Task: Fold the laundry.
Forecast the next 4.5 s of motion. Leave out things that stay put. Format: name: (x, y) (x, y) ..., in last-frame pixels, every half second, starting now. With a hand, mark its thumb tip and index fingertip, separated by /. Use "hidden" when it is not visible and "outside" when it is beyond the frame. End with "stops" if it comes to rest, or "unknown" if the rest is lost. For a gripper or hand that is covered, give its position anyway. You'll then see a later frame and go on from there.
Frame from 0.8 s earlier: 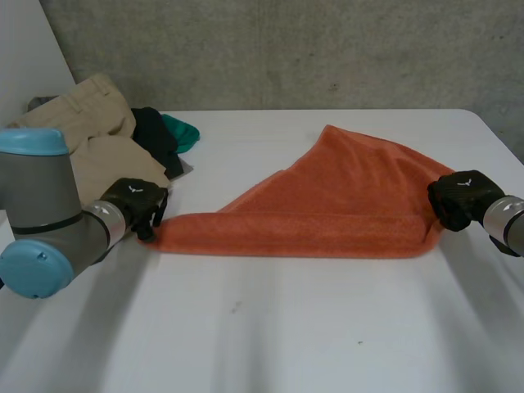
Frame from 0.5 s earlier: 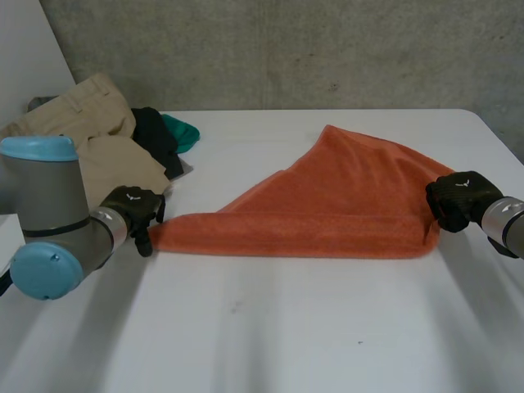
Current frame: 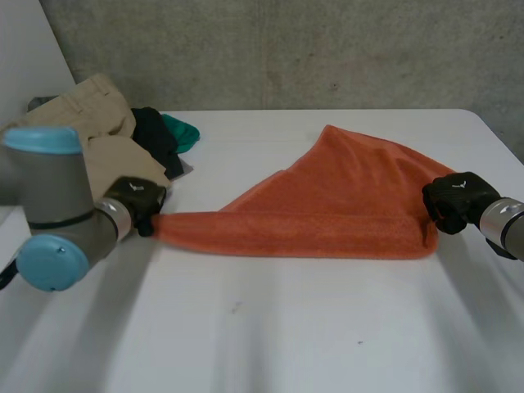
orange towel: (332, 205) (322, 195) (335, 239) (306, 212) (260, 91) (281, 155) (289, 173) (298, 194) (309, 223) (316, 240)
left robot hand: (147, 233)/(156, 216) (139, 155)/(148, 140) (166, 106)/(170, 88) (173, 41)/(198, 24) outside (144, 166)/(151, 147) (124, 149)/(128, 131) (112, 187)/(118, 171) (102, 241)/(114, 226) (96, 273)/(111, 259)
right robot hand: (443, 228)/(433, 217) (473, 178)/(465, 167) (382, 271)/(339, 198) (368, 201)/(354, 163) outside (404, 224)/(398, 212) (404, 220)/(402, 182) (443, 247)/(433, 210) (491, 281)/(470, 255) (521, 301)/(492, 282)

